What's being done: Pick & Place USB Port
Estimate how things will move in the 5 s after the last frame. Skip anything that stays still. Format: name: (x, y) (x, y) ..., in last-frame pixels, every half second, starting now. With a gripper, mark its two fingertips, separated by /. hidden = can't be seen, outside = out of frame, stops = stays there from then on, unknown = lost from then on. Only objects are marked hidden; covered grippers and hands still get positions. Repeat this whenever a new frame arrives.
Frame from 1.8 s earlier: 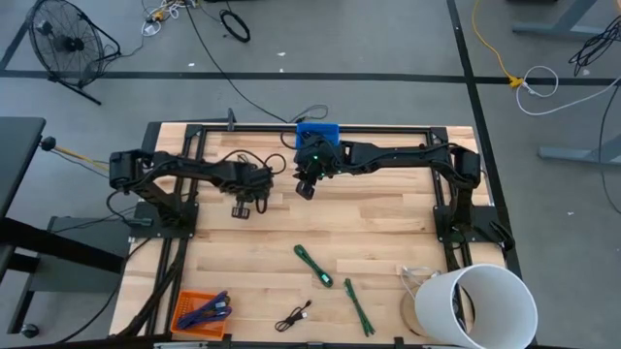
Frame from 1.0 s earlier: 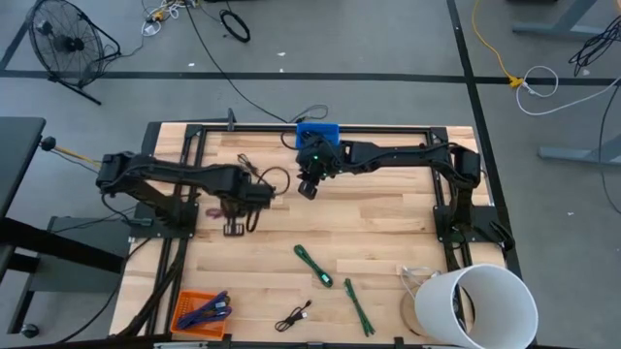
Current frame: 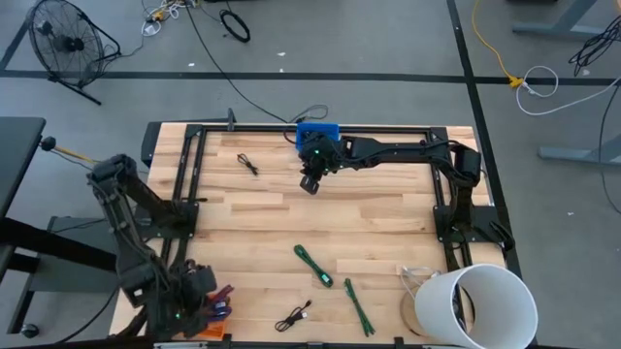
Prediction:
robot's left gripper: (210, 304)/(210, 304) (208, 313)/(208, 313) (207, 312)/(207, 312) (205, 311)/(206, 315) (203, 307)/(206, 320) (217, 238)/(222, 248) (231, 184)/(234, 193) (244, 160)/(244, 169) (250, 158)/(247, 167) (248, 160)/(244, 167) (260, 152)/(256, 160)
robot's right gripper: (301, 172)/(304, 167) (301, 172)/(303, 166) (300, 171)/(302, 166) (300, 171)/(302, 166) (299, 171)/(302, 165) (298, 172)/(300, 166) (293, 185)/(295, 179) (302, 187)/(304, 181) (305, 177)/(307, 171) (300, 177)/(302, 170) (299, 176)/(301, 170)

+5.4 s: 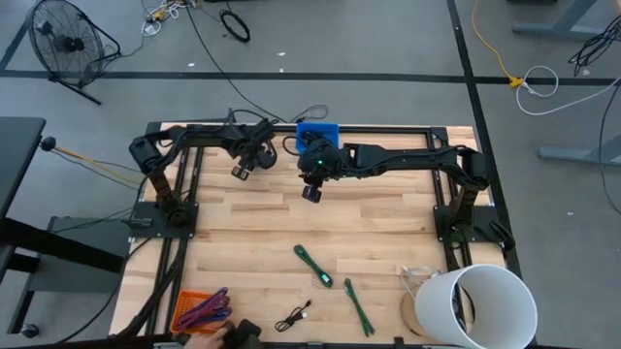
small black cable: hidden hidden hidden (273, 160) (267, 169) (266, 174) (267, 175) (273, 169) (290, 154) (309, 137) (315, 139)
robot's left gripper: (258, 156)/(254, 163) (265, 157)/(265, 158) (283, 161)/(283, 161) (276, 158)/(276, 159) (266, 166)/(266, 167) (266, 170)/(266, 171) (268, 171)/(267, 174) (267, 170)/(267, 173) (267, 169)/(267, 173) (267, 177)/(267, 181) (268, 178)/(267, 182)
robot's right gripper: (299, 176)/(301, 170) (299, 176)/(301, 170) (300, 176)/(302, 170) (290, 176)/(293, 170) (268, 176)/(269, 170) (263, 182)/(264, 173) (263, 174)/(263, 172) (267, 169)/(267, 169) (292, 154)/(292, 154) (312, 124)/(312, 124) (322, 121)/(322, 121)

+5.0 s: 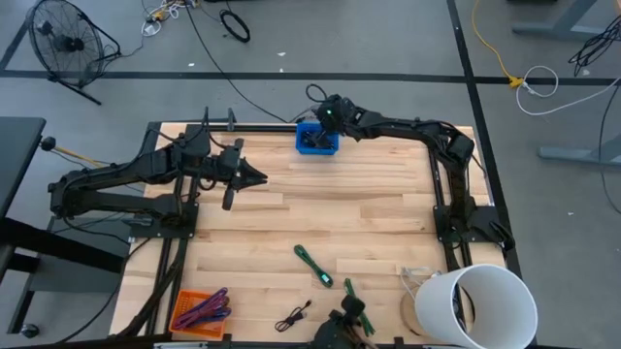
green coiled cable: (313, 266) (313, 266) (313, 266) (313, 266) (313, 266) (313, 266) (313, 266) (313, 266) (313, 266) (313, 266) (309, 245)
robot's right gripper: (322, 121)/(322, 121) (322, 130)/(322, 130) (319, 133)/(320, 132) (317, 137)/(320, 131) (306, 146)/(309, 139) (300, 232)/(301, 224) (306, 266)/(309, 257) (308, 264)/(312, 256) (308, 269)/(311, 261) (311, 267)/(314, 260) (309, 248)/(309, 248)

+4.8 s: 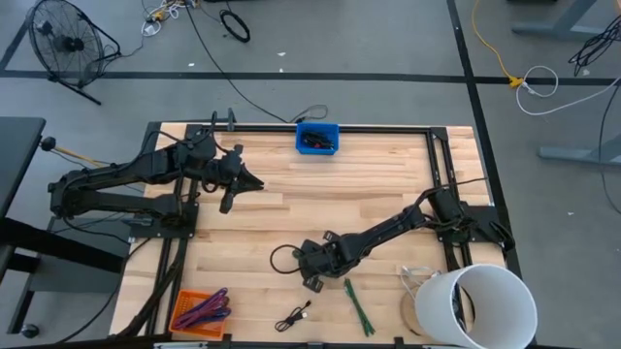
green coiled cable: (313, 265) (301, 215) (290, 197) (278, 187) (278, 187) (278, 187) (279, 188) (280, 190) (280, 192) (278, 196) (277, 199)
robot's left gripper: (264, 185)/(263, 188) (265, 183)/(264, 187) (268, 182)/(266, 186) (268, 179)/(266, 184) (274, 181)/(269, 194) (286, 181)/(282, 193) (285, 189)/(283, 194) (285, 189)/(283, 195) (285, 192)/(283, 197) stops
robot's right gripper: (312, 262)/(313, 261) (300, 217)/(300, 217) (279, 189)/(279, 188) (276, 188)/(276, 187) (276, 187)/(276, 187) (276, 188)/(276, 188) (277, 189)/(277, 187) (278, 192)/(279, 190) (279, 197)/(279, 195) (281, 206)/(281, 201) (284, 213)/(285, 206)

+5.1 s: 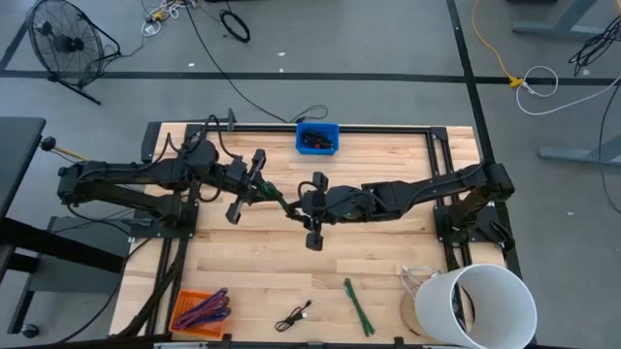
green coiled cable: (277, 199) (278, 207) (239, 257) (207, 295) (201, 300) (199, 300) (199, 301) (201, 302) (205, 305) stops
robot's left gripper: (282, 195)/(281, 196) (281, 204)/(280, 205) (245, 258)/(244, 259) (211, 295)/(211, 296) (204, 299)/(204, 300) (204, 299)/(204, 301) (205, 295)/(204, 304) (208, 299)/(208, 304) (213, 301)/(212, 304) (214, 300)/(213, 304) (209, 301)/(207, 308)
robot's right gripper: (286, 216)/(287, 208) (302, 229)/(304, 216) (316, 226)/(319, 216) (316, 218)/(319, 208) stops

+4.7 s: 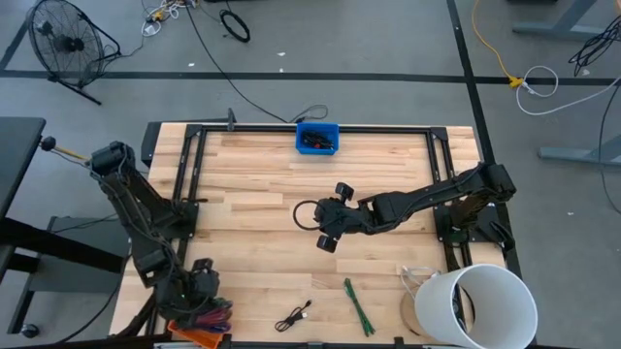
black USB cable with white tag: (292, 317) (292, 317) (292, 317) (292, 317) (292, 317) (292, 317) (292, 317) (292, 317) (292, 317) (295, 301) (297, 252)
robot's left gripper: (213, 304)/(211, 308) (209, 299)/(207, 310) (240, 281)/(238, 293) (272, 297)/(270, 308) (279, 318)/(277, 328) (275, 331)/(272, 341) (276, 329)/(272, 340) (281, 323)/(276, 334) (281, 324)/(278, 335) (283, 325)/(283, 325) (286, 263)/(286, 264)

